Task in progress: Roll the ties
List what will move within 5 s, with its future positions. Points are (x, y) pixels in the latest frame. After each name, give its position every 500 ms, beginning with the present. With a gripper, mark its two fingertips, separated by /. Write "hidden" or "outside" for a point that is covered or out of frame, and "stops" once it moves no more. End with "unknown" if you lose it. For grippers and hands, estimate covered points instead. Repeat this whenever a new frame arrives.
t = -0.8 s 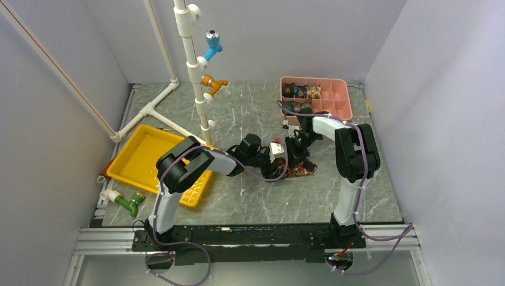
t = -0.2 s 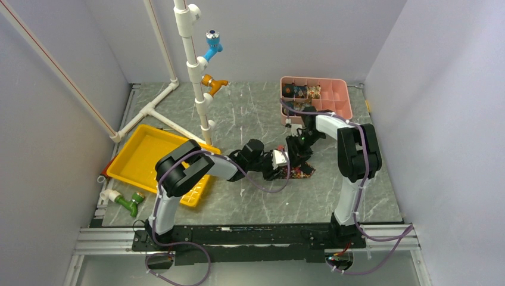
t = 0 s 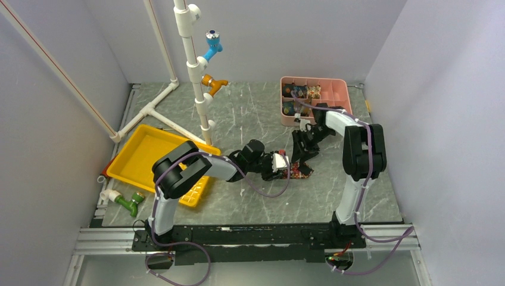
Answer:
red patterned tie: (295, 169) (296, 169) (295, 169) (295, 169) (295, 169) (294, 169) (294, 169) (294, 169) (292, 167) (292, 161) (316, 120)
robot's left gripper: (282, 167)/(282, 176) (282, 167)/(283, 176) (283, 166)/(283, 179) (296, 166)/(295, 180) (297, 171)/(296, 176) (292, 170)/(292, 176) (291, 169)/(291, 176) (290, 169)/(291, 176) (289, 163)/(289, 182) (290, 167)/(290, 175) (278, 151)/(280, 172)
robot's right gripper: (292, 162)/(299, 162) (283, 169)/(287, 170) (292, 173)/(292, 173) (299, 175)/(299, 175) (300, 174)/(302, 175) (302, 160)/(316, 165) (290, 163)/(297, 173) (289, 166)/(294, 171) (291, 168)/(291, 168) (289, 168)/(290, 168) (307, 138)/(307, 138)

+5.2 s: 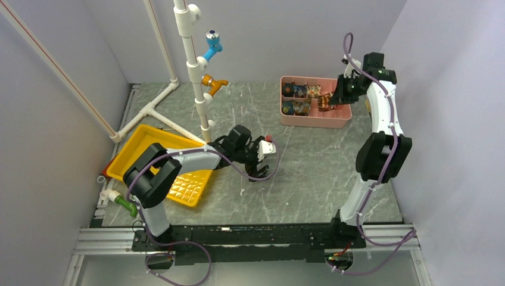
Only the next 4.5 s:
red patterned tie: (326, 103) (322, 103) (320, 103) (320, 105) (315, 109) stops
robot's left gripper: (266, 158)/(269, 178) (262, 163)/(265, 182) (260, 163)/(264, 182) (259, 160)/(264, 179) (257, 159)/(262, 178) (255, 158)/(261, 177) (254, 157)/(260, 176) (256, 154)/(261, 173) (252, 139)/(259, 160) (213, 129)/(229, 148)
robot's right gripper: (330, 104)/(331, 104) (326, 105)/(327, 105) (327, 104)/(328, 103) (323, 104)/(323, 103) (318, 109)/(319, 108) (316, 112)/(316, 111) (316, 115)/(317, 107) (320, 106)/(321, 93) (317, 96)/(328, 75) (308, 126)/(326, 113)

